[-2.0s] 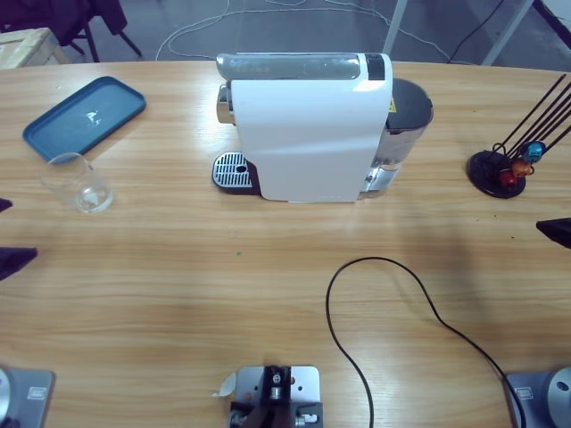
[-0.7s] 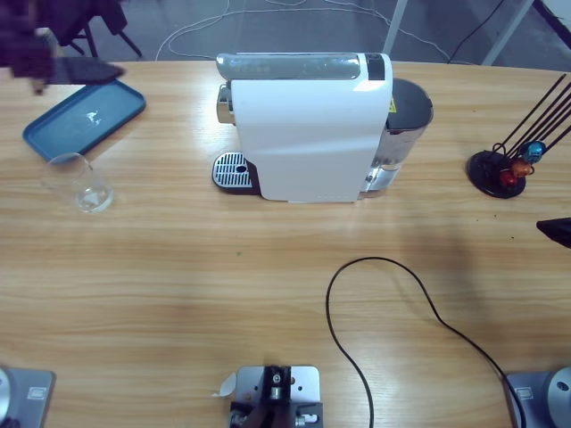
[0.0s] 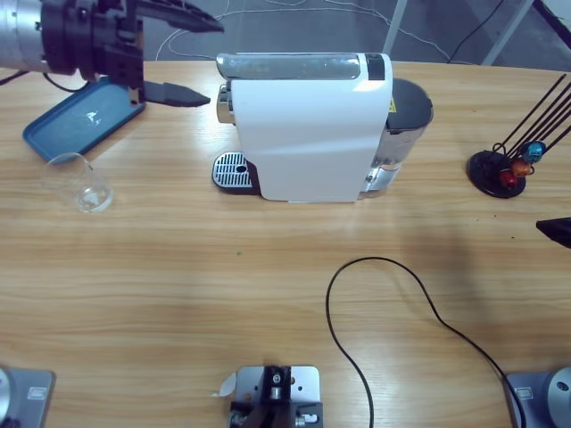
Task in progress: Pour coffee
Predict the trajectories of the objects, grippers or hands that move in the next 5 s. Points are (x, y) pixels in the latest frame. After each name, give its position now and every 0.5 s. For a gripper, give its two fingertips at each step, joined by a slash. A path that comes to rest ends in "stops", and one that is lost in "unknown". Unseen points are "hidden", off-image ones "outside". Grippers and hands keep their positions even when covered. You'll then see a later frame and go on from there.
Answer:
silver coffee machine lever: (288, 66) (288, 66) (288, 66) (290, 65) (296, 60) (321, 44) (345, 28) (355, 21) stops
blue coffee capsule: (533, 152) (533, 152) (533, 152) (533, 152) (533, 152) (533, 152) (533, 152) (533, 152) (533, 152) (542, 145) (560, 129)
left gripper: (224, 29)/(211, 100) (226, 43)/(217, 91) (228, 57)/(223, 83) (229, 53)/(223, 70) (221, 53)/(217, 69) (173, 87)/(186, 122) (125, 120)/(155, 175) (92, 118)/(136, 178) (80, 96)/(131, 152) (87, 94)/(138, 150) (103, 100)/(154, 157)
right gripper: (536, 225)/(569, 192) (536, 225)/(569, 192) (536, 225)/(569, 192) (536, 225)/(569, 192) (535, 220)/(569, 189) (529, 194)/(566, 174) (523, 169)/(562, 159) (511, 158)/(550, 148) (516, 155)/(545, 146) (528, 153)/(550, 141) (547, 139)/(565, 125)

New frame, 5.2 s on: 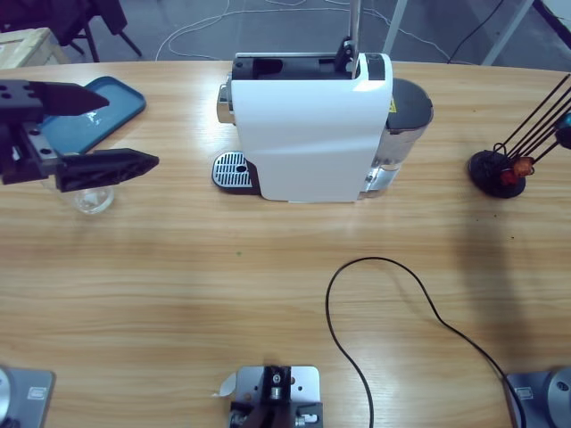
blue coffee capsule: (567, 123) hidden hidden hidden hidden hidden hidden hidden hidden hidden (450, 72)
left gripper: (110, 103)/(160, 160) (116, 108)/(166, 166) (123, 113)/(172, 173) (130, 118)/(179, 178) (133, 120)/(182, 180) (134, 121)/(183, 180) (135, 123)/(184, 182) (137, 125)/(186, 185) (141, 128)/(189, 188) (146, 131)/(193, 191) (140, 137)/(187, 197)
right gripper: (555, 133)/(569, 119) (557, 122)/(569, 110) (559, 112)/(569, 102) (563, 104)/(569, 95) (565, 103)/(569, 94) (564, 105)/(569, 96) (564, 105)/(569, 96) outside outside outside (457, 86)/(464, 59)

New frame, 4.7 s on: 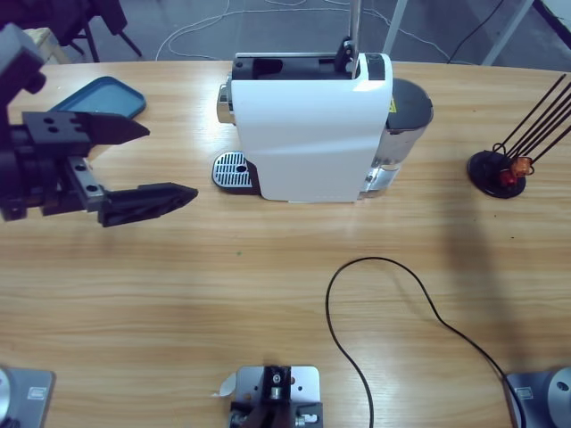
blue coffee capsule: hidden (450, 72) (219, 0) (253, 12) (256, 53) (259, 61) hidden hidden hidden hidden hidden
left gripper: (150, 133)/(198, 192) (133, 139)/(179, 201) (126, 153)/(171, 217) (126, 166)/(169, 228) (127, 172)/(169, 234) stops
right gripper: outside (457, 86)/(464, 59) (214, 0)/(223, 0) (252, 17)/(255, 2) (247, 53)/(255, 40) (249, 55)/(258, 47) (223, 32)/(242, 20) (376, 31)/(401, 17) outside outside outside

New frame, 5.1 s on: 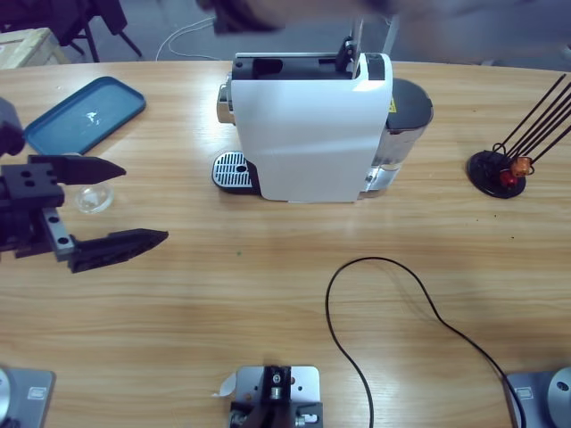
silver coffee machine lever: (358, 21) (346, 22) (335, 23) (310, 35) (286, 58) (288, 66) stops
clear glass cup: (79, 183) (79, 183) (79, 183) (79, 183) (79, 183) (79, 183) (79, 183) (79, 183) (79, 183) (81, 183) (108, 178)
left gripper: (127, 172)/(169, 234) (127, 172)/(169, 233) (127, 171)/(170, 233) (128, 169)/(170, 231) (128, 165)/(171, 227) (81, 148)/(132, 196) (23, 134)/(78, 156) (52, 155)/(87, 166) (71, 163)/(97, 169) (87, 162)/(111, 173) (109, 159)/(133, 170)
right gripper: outside outside outside outside (225, 5)/(252, 11) (256, 8)/(298, 12) (344, 32)/(403, 24) (382, 111)/(450, 85) (385, 155)/(456, 123) (381, 155)/(451, 124) (372, 152)/(443, 120)

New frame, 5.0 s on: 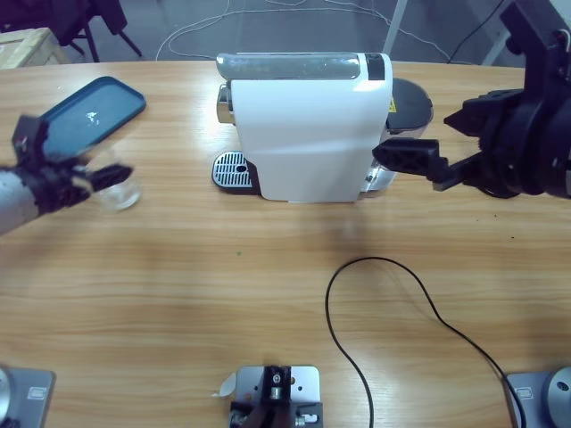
clear glass cup: (108, 178) (163, 164) (218, 150) (223, 150) stops
left gripper: (109, 159)/(133, 170) (164, 141)/(186, 165) (219, 124)/(239, 160) (228, 127)/(246, 159) (186, 107)/(218, 151) (123, 157)/(162, 194) (121, 119)/(163, 158) (131, 123)/(173, 160) (132, 123)/(173, 160) (134, 121)/(175, 159) (133, 118)/(176, 156)
right gripper: (372, 152)/(443, 120) (432, 166)/(502, 131) (492, 180)/(561, 141) (489, 182)/(558, 144) (483, 188)/(551, 152) outside (387, 12)/(394, 11) (368, 33)/(375, 31) (369, 45)/(376, 44) (372, 47)/(380, 46) (361, 15)/(382, 12)

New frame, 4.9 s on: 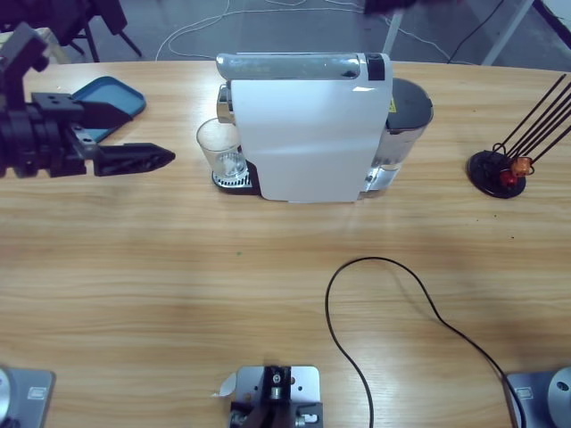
left gripper: (133, 118)/(176, 156) (136, 117)/(178, 156) (137, 116)/(178, 154) (137, 121)/(178, 161) (129, 122)/(171, 161) (120, 122)/(162, 161) (111, 121)/(154, 160) (120, 132)/(160, 152) (120, 128)/(161, 160) (121, 132)/(162, 168) (122, 139)/(162, 178)
right gripper: (364, 13)/(375, 11) (351, 19)/(411, 17) (347, 21)/(423, 20) (348, 31)/(422, 27) (385, 89)/(454, 77) (427, 155)/(491, 132) (469, 221)/(527, 188) (487, 219)/(543, 186) (487, 219)/(543, 186) (485, 214)/(542, 179) (481, 212)/(537, 175)

